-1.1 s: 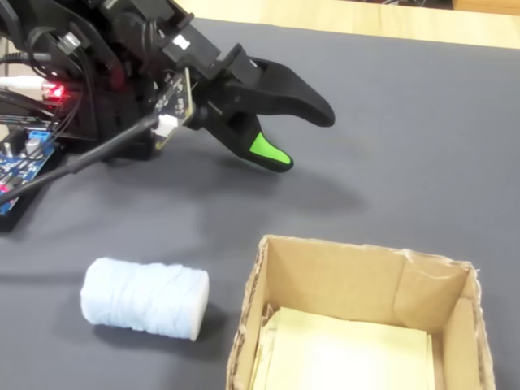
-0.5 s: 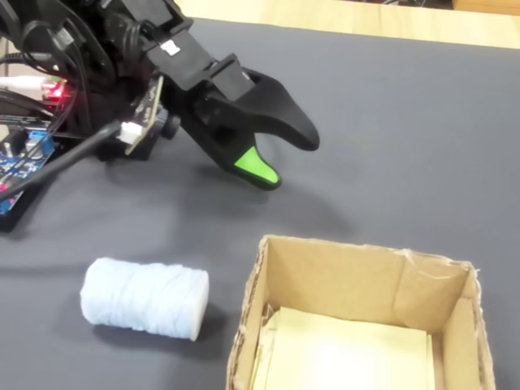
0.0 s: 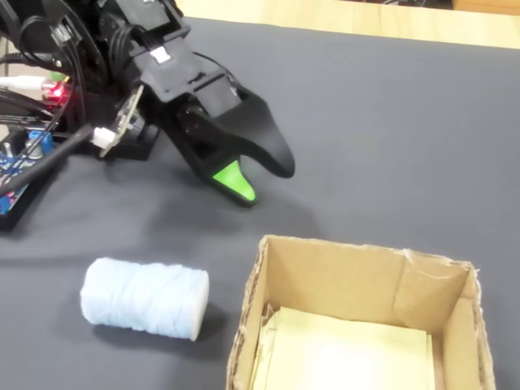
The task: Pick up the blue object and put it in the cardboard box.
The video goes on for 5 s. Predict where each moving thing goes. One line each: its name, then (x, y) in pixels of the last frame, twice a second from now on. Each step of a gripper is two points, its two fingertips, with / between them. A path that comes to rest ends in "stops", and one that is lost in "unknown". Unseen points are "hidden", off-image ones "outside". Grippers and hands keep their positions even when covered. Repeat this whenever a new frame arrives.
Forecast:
light blue thread spool: (145, 298) (145, 298) (145, 298) (145, 298) (144, 300) (142, 308) (140, 316) (205, 273) (271, 230) (322, 227) (317, 383)
black robot gripper: (252, 202)/(289, 173) (237, 201)/(259, 189) (215, 215)/(224, 220) (181, 251)/(182, 273) (153, 282)/(147, 318) (146, 292)/(138, 333) (138, 302)/(129, 348) (198, 272)/(205, 296) (259, 242)/(280, 243) (314, 226)/(347, 209) (349, 266)/(379, 244)

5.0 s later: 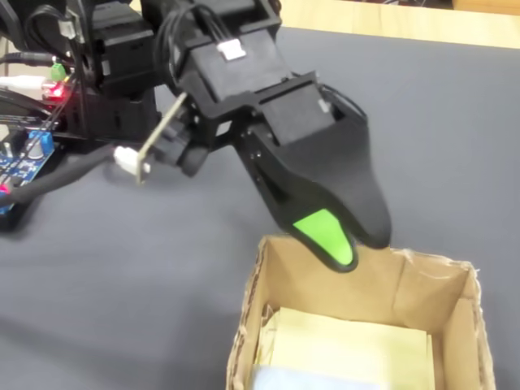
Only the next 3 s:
black robot gripper: (349, 266)/(379, 244) (391, 169)/(436, 119) (352, 138)/(396, 84) (304, 151)/(346, 106) (286, 161)/(328, 121) (281, 163)/(324, 124) (281, 163)/(324, 124)

